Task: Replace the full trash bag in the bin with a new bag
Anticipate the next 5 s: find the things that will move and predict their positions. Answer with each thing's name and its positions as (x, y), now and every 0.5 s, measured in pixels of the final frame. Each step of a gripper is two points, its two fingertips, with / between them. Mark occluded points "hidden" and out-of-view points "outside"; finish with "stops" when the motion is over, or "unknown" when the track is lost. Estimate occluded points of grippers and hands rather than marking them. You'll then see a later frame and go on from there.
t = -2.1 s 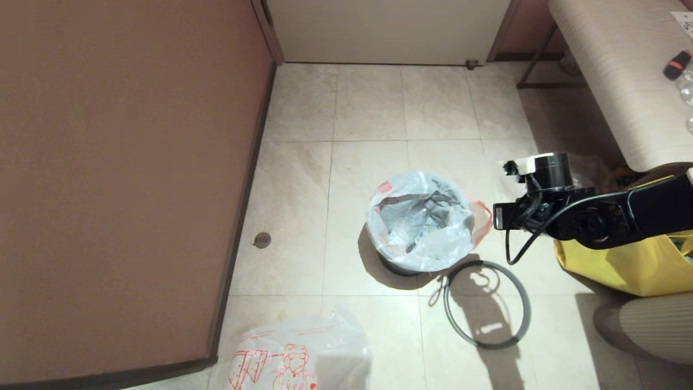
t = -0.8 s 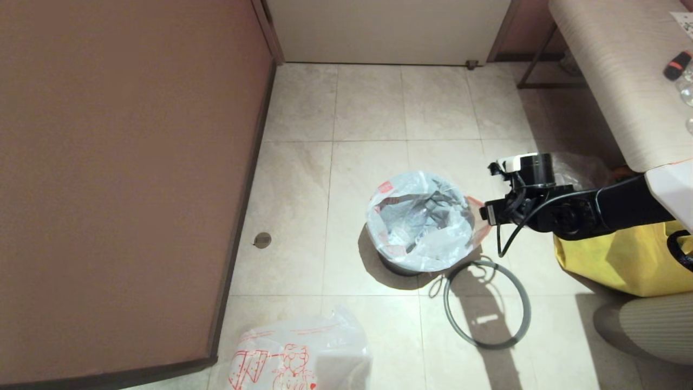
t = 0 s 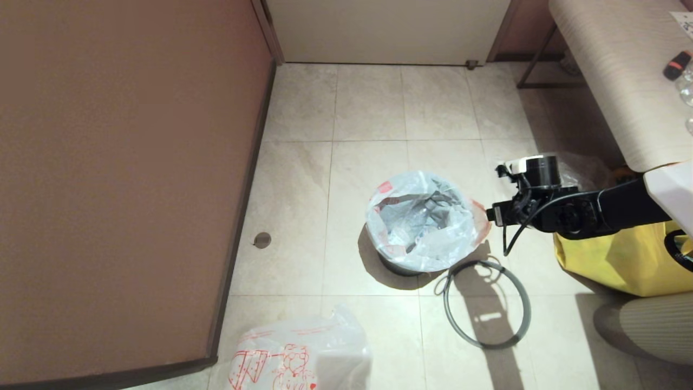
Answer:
black trash bin: (419, 225) (419, 225) (419, 225) (419, 225) (419, 225) (419, 225) (419, 225) (420, 225) (425, 226) (429, 227) (433, 224)
robot's right gripper: (489, 210)/(533, 204) (489, 213)/(534, 206) (487, 216)/(531, 208) (485, 211)/(528, 204) (485, 213)/(528, 207) (484, 219)/(526, 213) (479, 221)/(519, 215) (473, 223)/(512, 217) (482, 212)/(520, 202) (491, 207)/(530, 197) (504, 201)/(520, 197)

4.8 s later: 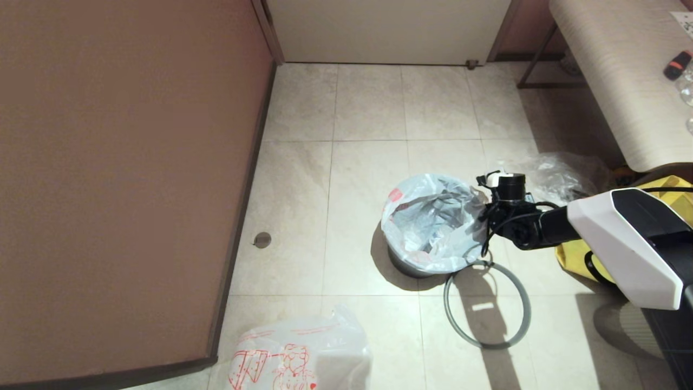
white trash bag with red drawstring: (434, 223) (437, 211) (446, 210) (458, 219) stops
black trash bin: (432, 227) (436, 219) (444, 217) (455, 222) stops
robot's right gripper: (499, 204)/(524, 197) (516, 191)/(516, 191) (520, 178)/(521, 178) (527, 200)/(527, 200) (534, 256)/(564, 263) (513, 276)/(555, 292) (501, 275)/(543, 288) (499, 267)/(541, 282) (492, 264)/(531, 279) (496, 269)/(534, 279) (519, 265)/(522, 266)

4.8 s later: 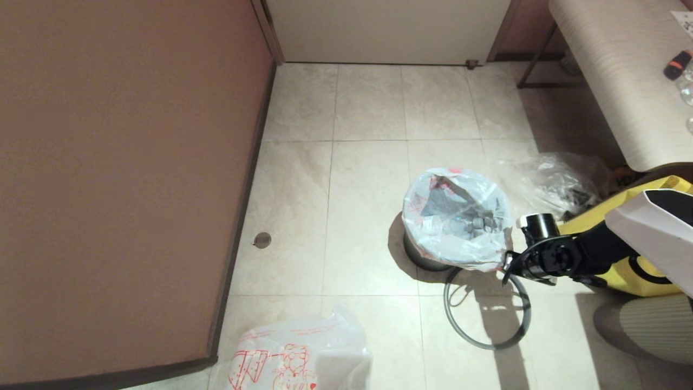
white trash bag with red drawstring: (458, 219) (458, 221) (458, 219) (461, 216) (484, 237) (496, 242) (486, 241) (486, 241) (482, 237) (493, 227) (510, 216)
black trash bin: (454, 223) (455, 223) (456, 223) (461, 230) (493, 249) (506, 254) (497, 252) (497, 252) (487, 251) stops
gray plastic ring: (487, 304) (487, 304) (487, 304) (497, 316) stops
robot's right gripper: (508, 266)/(530, 272) (517, 261)/(517, 261) (518, 242)/(519, 242) (517, 215)/(518, 215) (517, 231)/(518, 231) (494, 243)/(494, 244) (484, 251)/(485, 251) (476, 225)/(477, 225) (513, 210)/(514, 211) (550, 194)/(551, 195) (554, 173)/(555, 174)

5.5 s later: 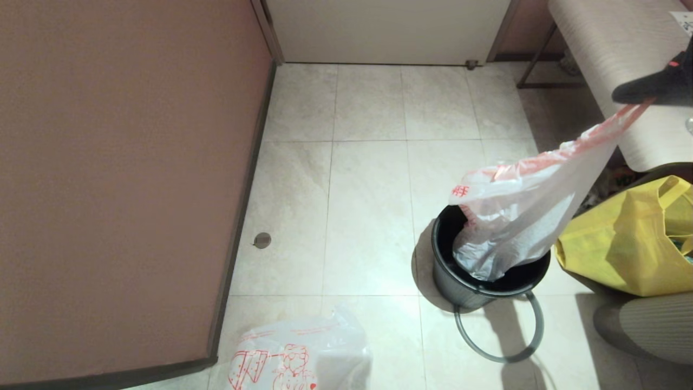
white trash bag with red drawstring: (528, 204) (564, 138) (585, 85) (531, 124) (490, 126) (463, 131) (455, 139) stops
black trash bin: (491, 252) (491, 252) (491, 252) (491, 252) (491, 252) (491, 252) (491, 252) (491, 252) (491, 252) (465, 253) (430, 254)
robot's right gripper: (614, 91)/(614, 92) outside outside (615, 13)/(624, 11) (564, 107)/(599, 97) (592, 179)/(620, 181) (612, 253)/(621, 254) (568, 259)/(606, 265) (529, 253)/(570, 262) (530, 267)/(536, 269) (492, 261)/(499, 261)

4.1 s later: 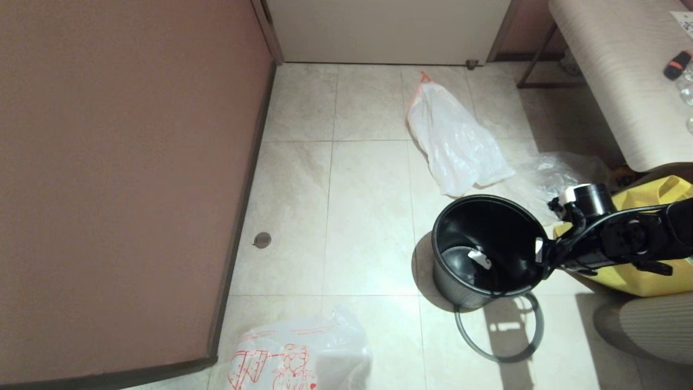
black trash bin: (491, 252) (456, 254) (421, 255) (391, 256) (383, 256) (377, 257) stops
robot's right gripper: (525, 256)/(558, 262) (524, 267)/(530, 268) (480, 253)/(486, 253) (436, 250)/(443, 251) (410, 250)/(438, 253) (481, 267)/(499, 268) (630, 310)/(631, 310) outside outside outside outside

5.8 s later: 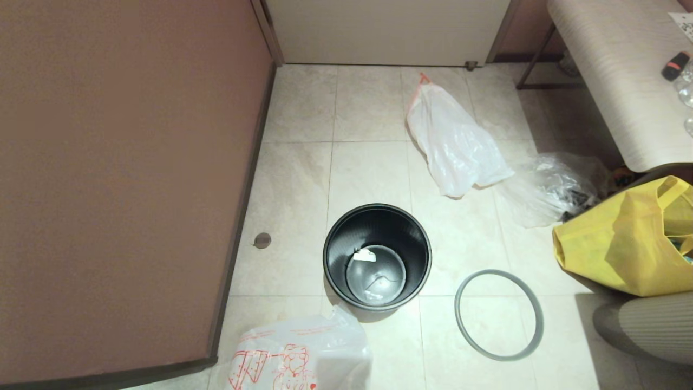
robot's left gripper: outside outside outside (49, 375)/(50, 375) (161, 304)/(162, 305) (248, 330)/(249, 331) (294, 333)/(295, 334) (302, 319)/(316, 338) (307, 306)/(327, 331) (312, 308)/(333, 335) (315, 323)/(327, 339)

